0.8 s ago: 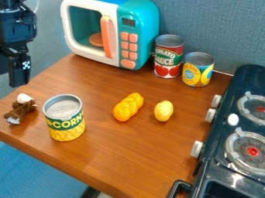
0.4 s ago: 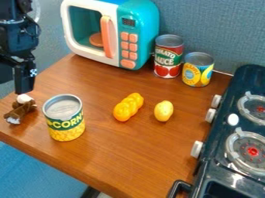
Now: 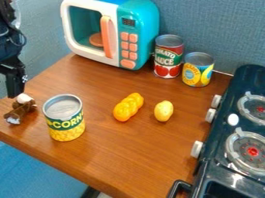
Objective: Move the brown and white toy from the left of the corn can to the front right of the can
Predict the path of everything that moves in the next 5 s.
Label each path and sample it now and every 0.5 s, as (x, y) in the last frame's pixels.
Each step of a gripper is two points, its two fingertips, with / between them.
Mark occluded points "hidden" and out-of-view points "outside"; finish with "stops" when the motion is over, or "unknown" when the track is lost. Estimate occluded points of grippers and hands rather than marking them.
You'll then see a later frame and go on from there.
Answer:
brown and white plush toy: (20, 110) (20, 110) (21, 110) (19, 108) (32, 93) (48, 76) (86, 90) (99, 122) (106, 144) (102, 150) (101, 153)
black robot gripper: (15, 96)/(0, 86) (19, 106)/(0, 95) (18, 119)/(0, 109) (17, 121)/(0, 112) (27, 106)/(14, 99) (42, 88)/(31, 83) (76, 101)/(67, 97) (89, 132)/(81, 126) (97, 150)/(87, 142) (96, 150)/(84, 135) (96, 150)/(82, 131)

